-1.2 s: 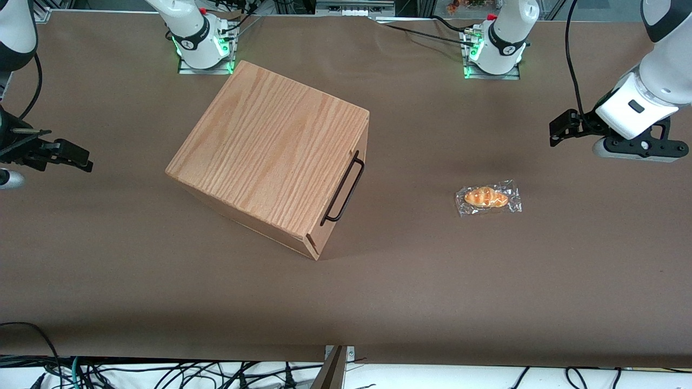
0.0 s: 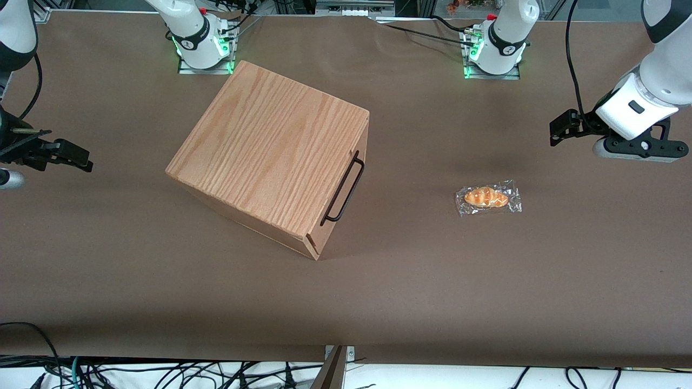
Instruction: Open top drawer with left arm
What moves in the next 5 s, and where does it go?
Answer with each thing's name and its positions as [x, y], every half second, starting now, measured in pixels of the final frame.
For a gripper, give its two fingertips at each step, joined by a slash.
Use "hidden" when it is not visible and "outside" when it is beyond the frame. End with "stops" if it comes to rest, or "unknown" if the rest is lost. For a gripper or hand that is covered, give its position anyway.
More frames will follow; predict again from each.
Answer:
wooden top drawer: [285, 160] [285, 160] [285, 160] [285, 160] [285, 160] [285, 160] [286, 160] [287, 161] [287, 161] [297, 165] [314, 173]
right gripper: [550, 126]/[551, 143] [550, 126]/[551, 143] [527, 129]/[527, 145] [468, 135]/[467, 151] [403, 149]/[402, 164] [363, 164]/[361, 178] [354, 171]/[352, 183] [351, 176]/[350, 186] [348, 180]/[348, 189] [357, 187]/[357, 195] [375, 194]/[375, 202]

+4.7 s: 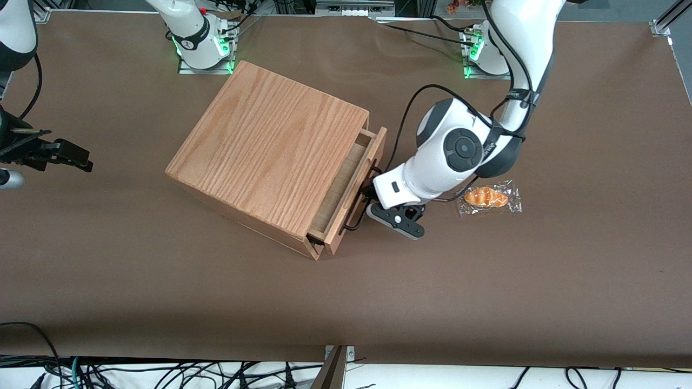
wooden top drawer: [303, 168] [323, 177] [336, 182] [342, 185] [347, 187] stops
right gripper: [362, 190]/[362, 198] [383, 197]/[383, 205] [397, 202]/[397, 210] [401, 204]/[401, 212] [406, 206]/[406, 213] [411, 206]/[411, 215] [414, 198]/[413, 211] [443, 181]/[441, 195] [502, 161]/[502, 179] [536, 149]/[536, 167] [551, 137]/[551, 156]

